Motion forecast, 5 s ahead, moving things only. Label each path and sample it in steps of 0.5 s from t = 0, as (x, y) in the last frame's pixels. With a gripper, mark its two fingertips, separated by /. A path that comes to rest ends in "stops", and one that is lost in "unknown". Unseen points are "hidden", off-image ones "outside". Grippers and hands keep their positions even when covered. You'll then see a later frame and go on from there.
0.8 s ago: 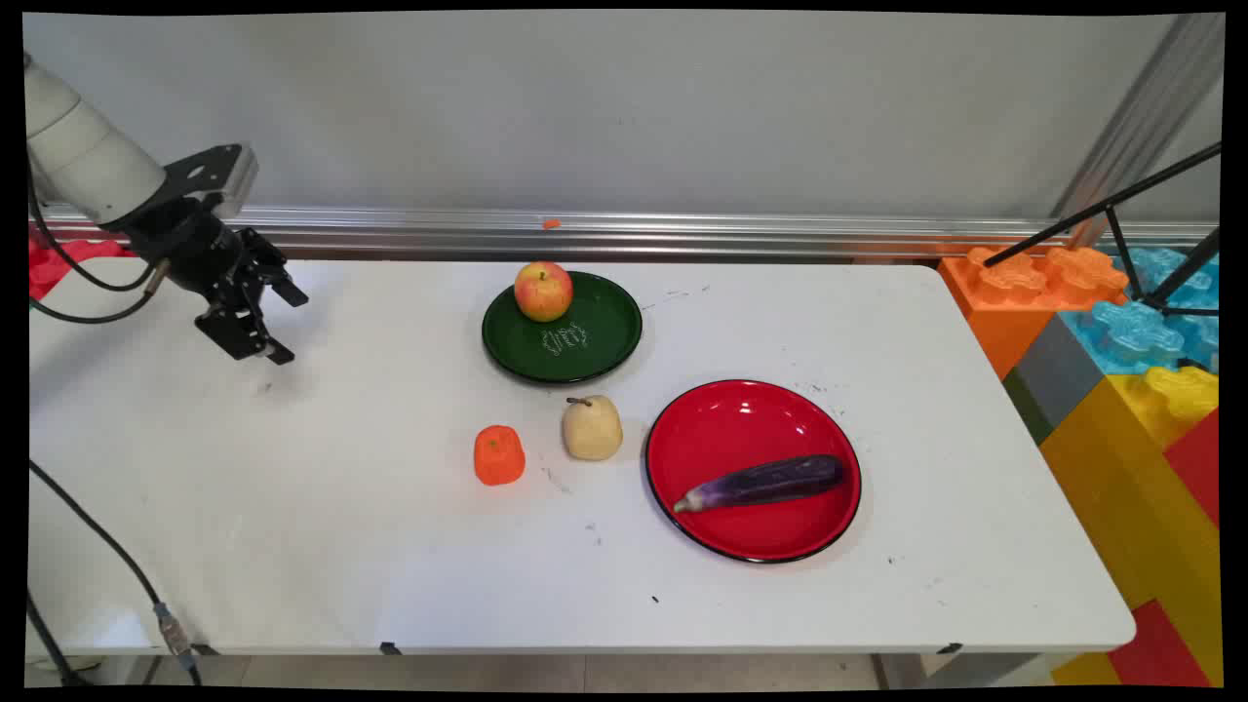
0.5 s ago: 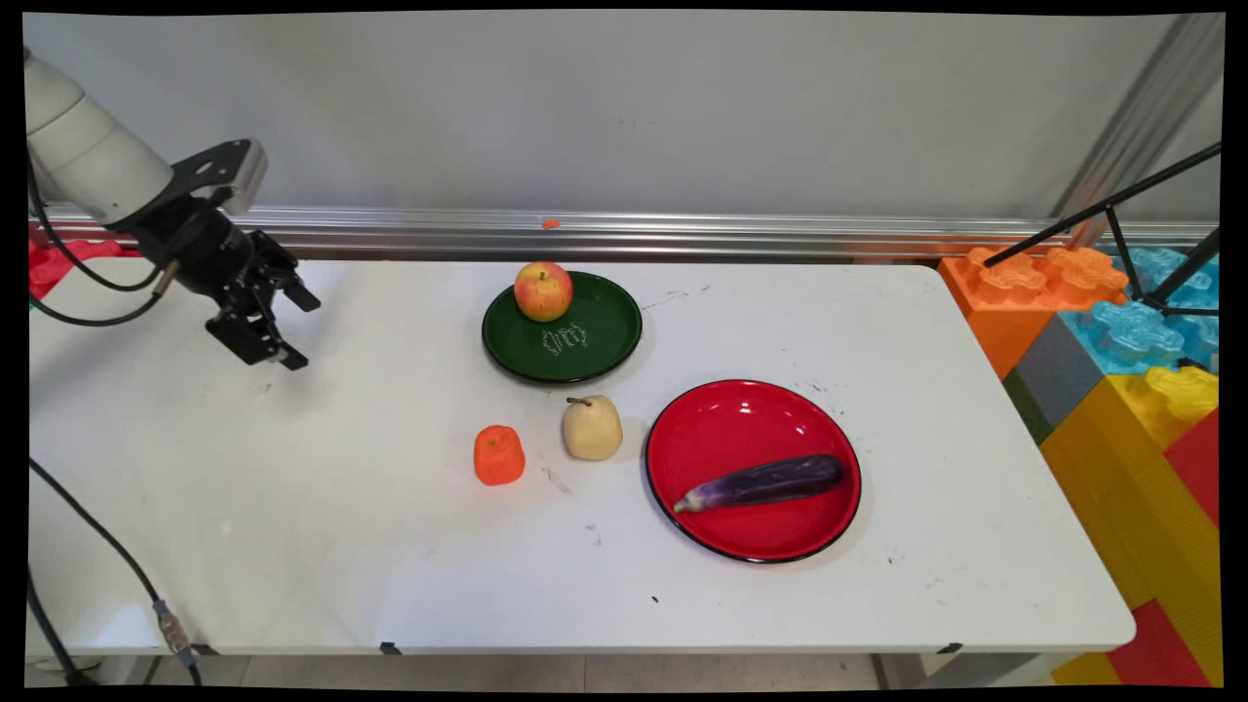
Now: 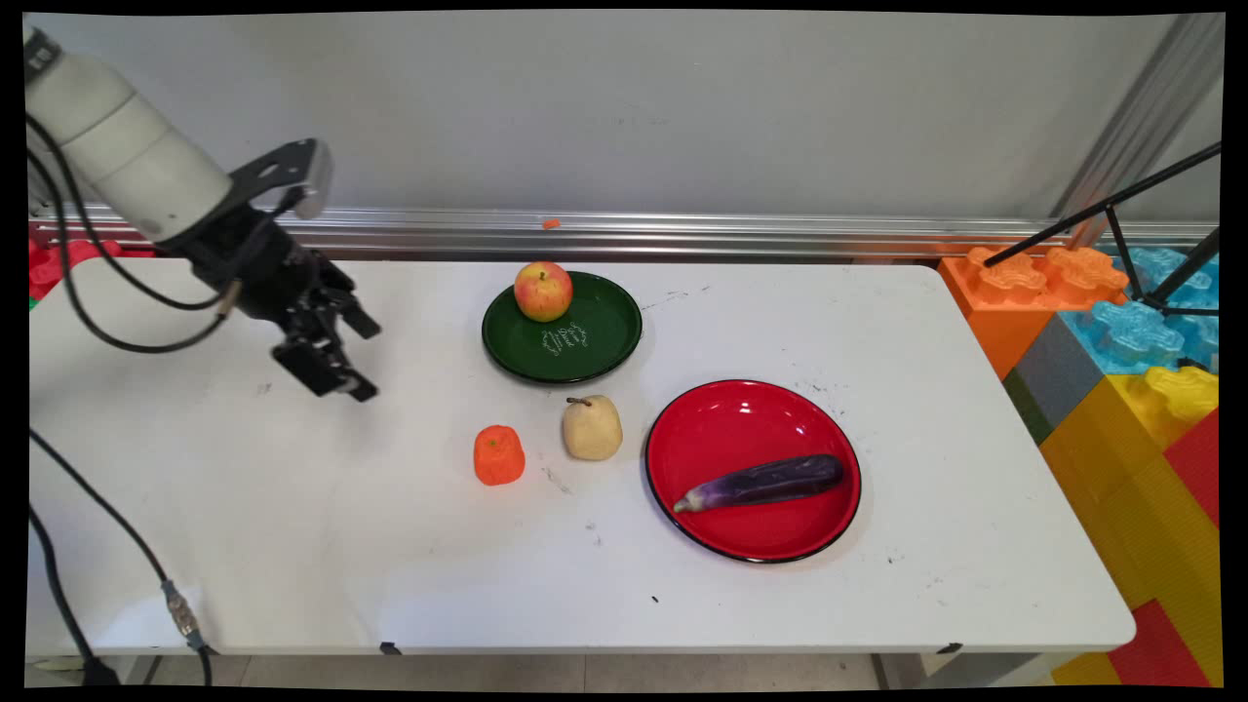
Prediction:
purple eggplant: (764, 482) (764, 482) (764, 482) (764, 482) (764, 482) (764, 482) (764, 482) (766, 480) (772, 470) (776, 441) (740, 423)
black robot gripper: (369, 394)/(374, 330) (489, 405)/(478, 341) (612, 429)/(595, 367) (698, 465)/(683, 405) (733, 486)/(717, 424) (759, 503)/(743, 442) (761, 507)/(749, 458) (757, 499)/(749, 467) (761, 491)/(753, 461) (758, 462)/(750, 433) (718, 444)/(713, 415)

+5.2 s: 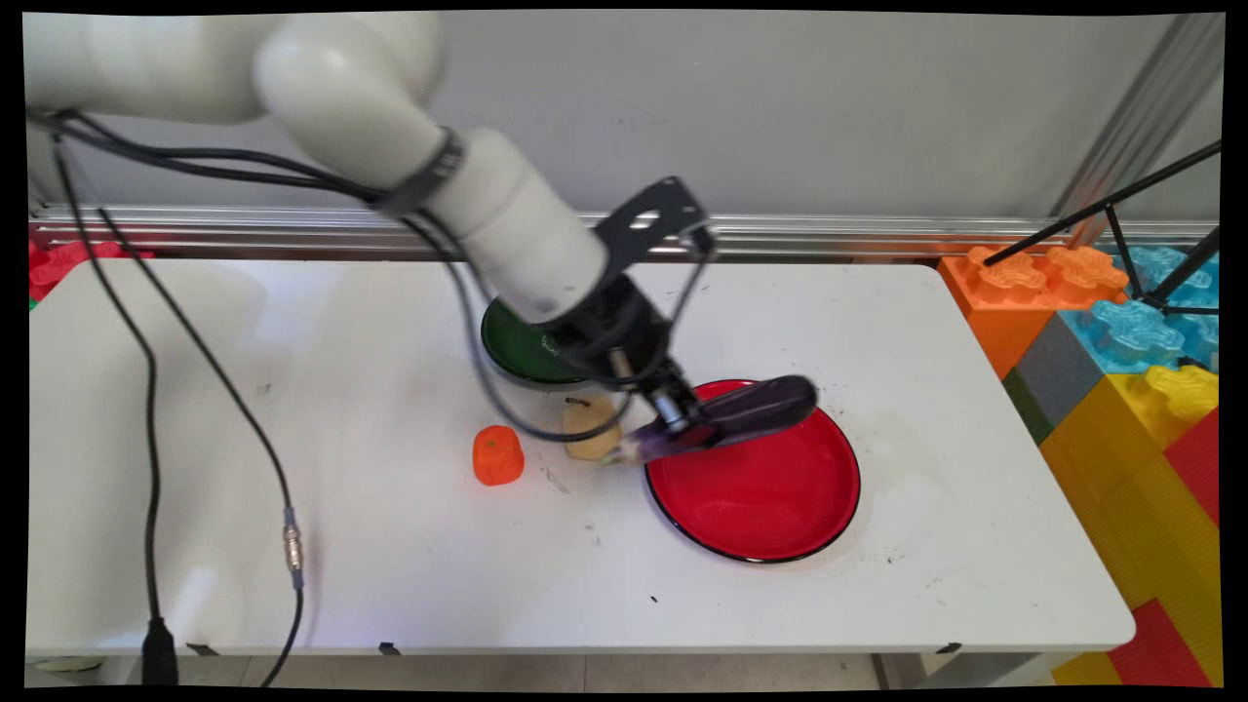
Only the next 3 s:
purple eggplant: (720, 419) (617, 458) (568, 488) (566, 519) (560, 531) stops
black robot gripper: (696, 441)/(692, 411) (588, 475)/(590, 444) (539, 505)/(544, 475) (539, 534)/(543, 505) (532, 547)/(537, 516) (525, 553)/(533, 514) (521, 558)/(532, 509)

